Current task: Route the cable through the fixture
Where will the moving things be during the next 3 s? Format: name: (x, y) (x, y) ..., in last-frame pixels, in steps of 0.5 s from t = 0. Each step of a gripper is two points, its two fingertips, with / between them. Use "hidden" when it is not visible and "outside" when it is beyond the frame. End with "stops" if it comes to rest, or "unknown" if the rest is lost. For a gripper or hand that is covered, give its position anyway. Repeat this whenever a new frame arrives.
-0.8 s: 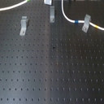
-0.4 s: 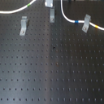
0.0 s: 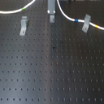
white cable with colored bands: (59, 4) (56, 3) (54, 1) (52, 2) (51, 4) (51, 6) (51, 7)
robot gripper: outside outside outside outside (48, 4)/(48, 2) (47, 6)/(48, 4) (47, 8)/(48, 6)

